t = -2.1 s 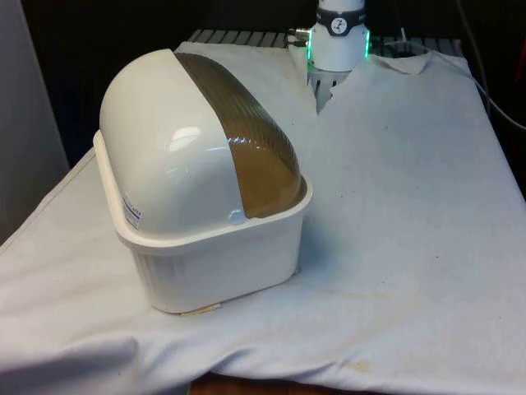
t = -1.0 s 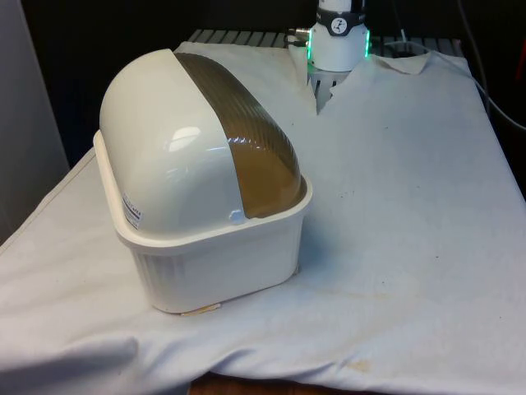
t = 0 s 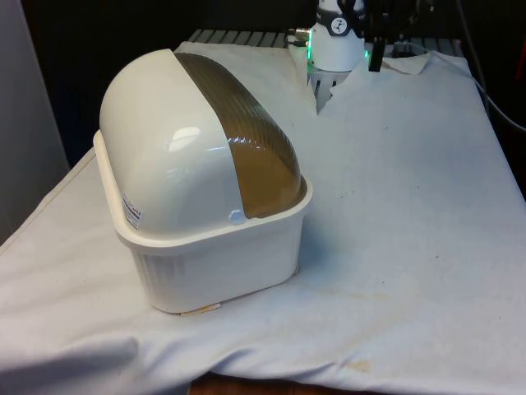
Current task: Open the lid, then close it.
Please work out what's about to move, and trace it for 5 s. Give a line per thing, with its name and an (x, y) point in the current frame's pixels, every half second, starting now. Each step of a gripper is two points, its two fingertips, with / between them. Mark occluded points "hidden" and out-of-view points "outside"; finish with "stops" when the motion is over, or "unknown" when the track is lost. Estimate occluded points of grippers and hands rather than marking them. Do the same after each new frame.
black robot gripper: (374, 70)/(376, 66) (362, 82)/(364, 78) (349, 89)/(350, 85) (334, 88)/(336, 84) (330, 90)/(331, 85) (339, 95)/(339, 91) (344, 95)/(344, 91) (348, 97)/(348, 93) (344, 114)/(344, 110) (315, 137)/(315, 133) (291, 145)/(291, 141)

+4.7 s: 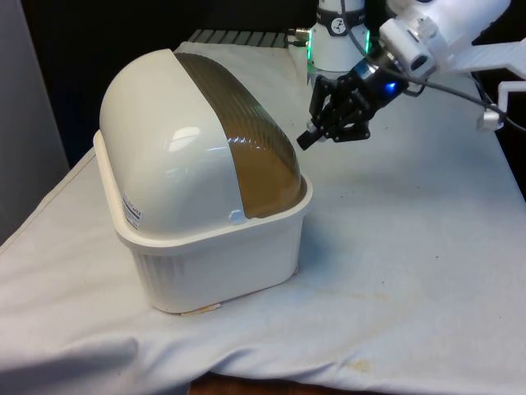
translucent brown lid: (243, 133) (243, 133) (243, 133) (243, 133) (241, 132) (237, 131) (222, 127) (204, 123) (200, 123) (196, 123) (194, 123)
white plastic container: (200, 186) (200, 186) (200, 186) (200, 186) (197, 187) (194, 188) (186, 185) (177, 183) (185, 185) (192, 187) (194, 188)
black robot gripper: (302, 146)/(302, 142) (284, 144)/(284, 140) (284, 138)/(284, 134) (284, 141)/(284, 137) (276, 132)/(276, 128) (267, 122)/(267, 118) (251, 113)/(251, 109) (231, 100)/(231, 96) (211, 76)/(211, 72) (192, 52)/(192, 48) (183, 49)/(183, 45)

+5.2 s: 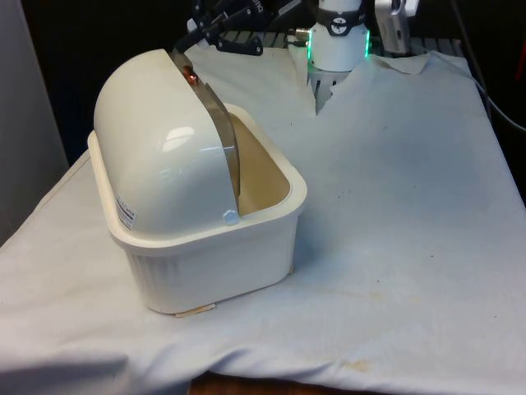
translucent brown lid: (193, 123) (192, 123) (192, 123) (196, 123) (202, 123) (209, 123) (218, 125) (227, 130) (232, 135) (237, 136) (238, 137)
black robot gripper: (179, 49)/(179, 45) (166, 62)/(166, 58) (174, 73)/(174, 69) (179, 76)/(179, 72) (187, 77)/(187, 73) (197, 81)/(197, 77) (212, 89)/(212, 85) (232, 99)/(233, 95) (251, 104)/(252, 100) (269, 100)/(270, 96) (295, 98)/(297, 93)

